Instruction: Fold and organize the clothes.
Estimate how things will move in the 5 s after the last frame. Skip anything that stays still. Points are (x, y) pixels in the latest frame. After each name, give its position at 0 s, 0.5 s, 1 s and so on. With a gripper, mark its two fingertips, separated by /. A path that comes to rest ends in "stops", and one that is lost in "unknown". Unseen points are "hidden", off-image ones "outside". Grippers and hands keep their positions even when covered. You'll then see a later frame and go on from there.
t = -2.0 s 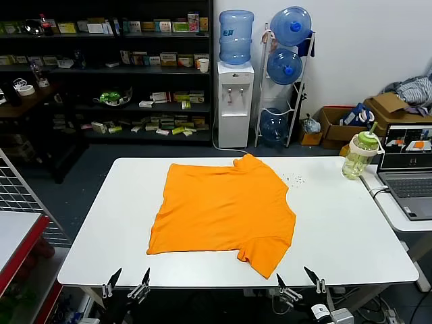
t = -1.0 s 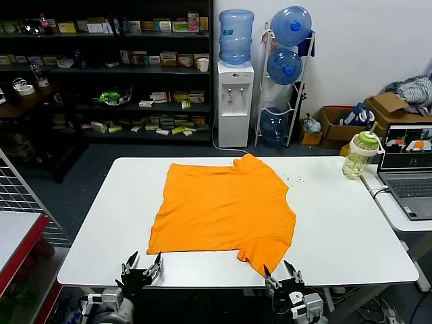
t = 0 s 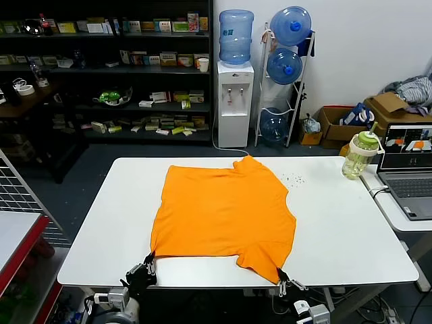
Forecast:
orange T-shirt: (226, 216) (223, 229) (222, 216) (221, 209) (221, 209) (221, 209) (221, 209) (221, 209) (221, 211) (222, 221) (225, 236)
robot's left gripper: (152, 250)/(154, 250) (144, 262)/(146, 262) (148, 232)/(149, 232) (150, 216)/(152, 216) (140, 220)/(157, 219) (137, 236)/(161, 235) (136, 234)/(157, 232) (146, 234)/(153, 234) (145, 235)/(146, 235) (131, 249)/(133, 249) (126, 261)/(141, 260)
robot's right gripper: (281, 271)/(279, 272) (287, 272)/(285, 272) (287, 224)/(285, 224) (278, 200)/(274, 201) (291, 203)/(273, 206) (296, 230)/(273, 236) (294, 239)/(278, 243) (288, 241)/(286, 241) (296, 239)/(294, 239) (308, 259)/(306, 259) (317, 258)/(302, 262)

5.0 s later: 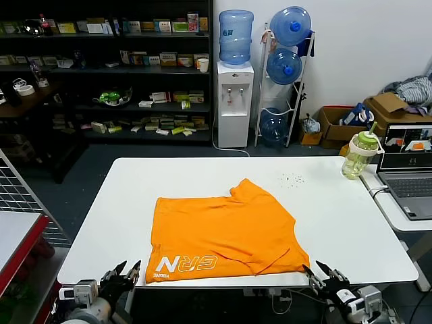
orange T-shirt: (225, 236) (225, 236) (225, 236) (225, 235) (225, 235) (225, 234) (226, 238) (227, 246) stops
robot's left gripper: (126, 261)/(141, 260) (130, 211)/(154, 208) (142, 199)/(163, 197) (149, 198)/(168, 197) (158, 198)/(164, 198) (159, 194)/(160, 194) (156, 203)/(157, 203) (156, 222)/(158, 222) (145, 237)/(159, 238) (138, 244)/(163, 244) (149, 247)/(164, 247)
robot's right gripper: (317, 258)/(302, 262) (298, 197)/(275, 200) (268, 178)/(249, 180) (261, 188)/(247, 190) (254, 192)/(251, 193) (258, 185)/(256, 185) (275, 200)/(273, 200) (287, 222)/(285, 222) (298, 233)/(283, 237) (303, 237)/(279, 244) (303, 238)/(279, 245)

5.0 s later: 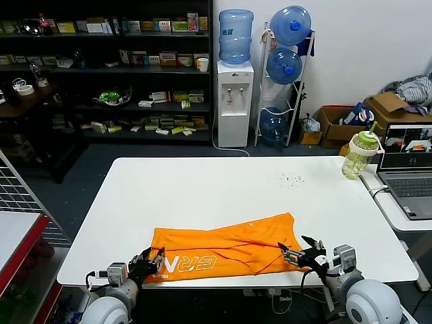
orange T-shirt: (227, 250) (226, 249) (207, 249) (176, 248) (167, 247) (172, 246) (178, 246) (178, 246) (178, 246) (174, 245) (167, 244)
robot's left gripper: (149, 247)/(164, 247) (159, 246)/(161, 246) (145, 240)/(146, 240) (86, 234)/(88, 235) (109, 231)/(110, 231) (175, 227)/(176, 227) (194, 228)/(199, 227) (158, 232)/(177, 229) (126, 244)/(149, 241) (134, 245)/(154, 243) (147, 244)/(153, 243)

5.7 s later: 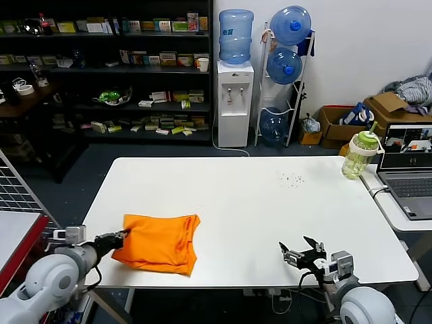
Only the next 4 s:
orange T-shirt: (157, 243) (114, 233) (117, 230) (185, 225) (224, 228) (236, 229) stops
robot's left gripper: (133, 231)/(134, 231) (84, 213)/(86, 213) (95, 212)/(97, 212) (207, 217)/(209, 217) (261, 217)/(263, 217) (270, 212)/(281, 210) (204, 205)/(225, 196) (136, 205)/(161, 204) (129, 217)/(157, 221)
robot's right gripper: (305, 239)/(280, 244) (310, 236)/(285, 241) (316, 240)/(290, 245) (331, 252)/(304, 255) (334, 254)/(307, 257) (327, 239)/(300, 243) (332, 217)/(306, 222) (346, 213)/(319, 218) (351, 222)/(323, 226)

